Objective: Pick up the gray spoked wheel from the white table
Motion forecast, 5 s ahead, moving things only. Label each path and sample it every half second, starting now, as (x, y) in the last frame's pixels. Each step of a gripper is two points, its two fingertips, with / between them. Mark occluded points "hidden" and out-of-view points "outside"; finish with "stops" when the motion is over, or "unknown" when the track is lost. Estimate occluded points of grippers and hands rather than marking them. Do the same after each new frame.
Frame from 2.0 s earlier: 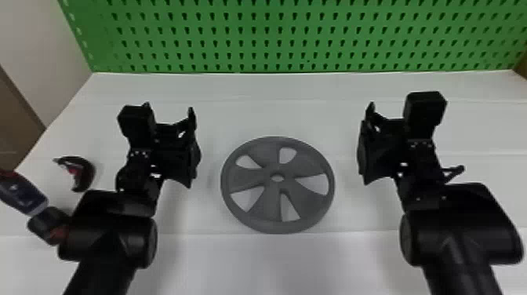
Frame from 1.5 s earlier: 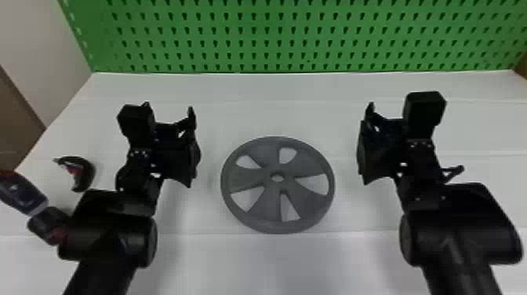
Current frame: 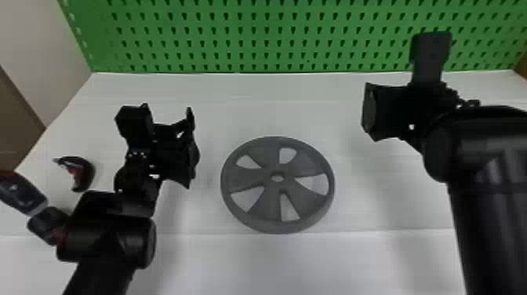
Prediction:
robot's right gripper: (373, 92)/(405, 91) (372, 98)/(403, 97) (367, 118)/(397, 116) (359, 133)/(387, 132) (362, 151)/(389, 150) (365, 159)/(392, 158) (362, 164)/(388, 162) (343, 171)/(368, 168) (326, 176)/(350, 170) (317, 179)/(340, 171) (316, 178)/(340, 171)

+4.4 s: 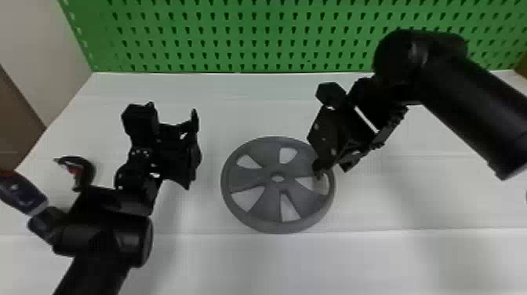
robot's right gripper: (317, 179)/(340, 172) (317, 179)/(340, 171) (316, 177)/(341, 171) (315, 174)/(339, 169) (324, 177)/(351, 173) (315, 176)/(342, 178) (319, 174)/(346, 178) (317, 174)/(344, 178) (317, 175)/(344, 178) (317, 182)/(344, 186) (315, 185)/(342, 190)

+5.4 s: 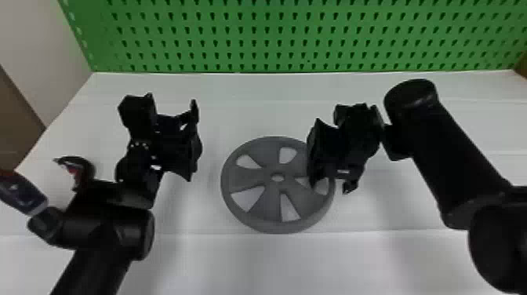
gray spoked wheel: (278, 184) (278, 184) (278, 184) (277, 184) (277, 186) (276, 187) (283, 176) (293, 152) (297, 131) (298, 109) (302, 78)
robot's left gripper: (158, 97)/(197, 103) (158, 97)/(197, 103) (158, 98)/(197, 104) (158, 98)/(197, 104) (157, 98)/(196, 104) (155, 99)/(195, 105) (151, 101)/(190, 106) (147, 102)/(187, 107) stops
robot's right gripper: (315, 188)/(342, 192) (315, 190)/(342, 193) (317, 190)/(343, 194) (326, 192)/(335, 193) (328, 192)/(332, 193) (327, 192)/(331, 192) (337, 176)/(342, 177) (348, 156)/(352, 156) (352, 137)/(356, 138) (347, 124)/(351, 125) (358, 90)/(362, 91)

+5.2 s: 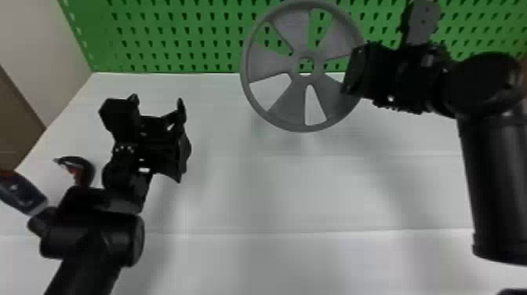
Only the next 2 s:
gray spoked wheel: (304, 65) (309, 62) (314, 60) (313, 71) (312, 78)
robot's right gripper: (359, 80)/(364, 81) (375, 57)/(380, 57) (374, 65)/(379, 65) (374, 78)/(379, 78) (373, 84)/(377, 85)

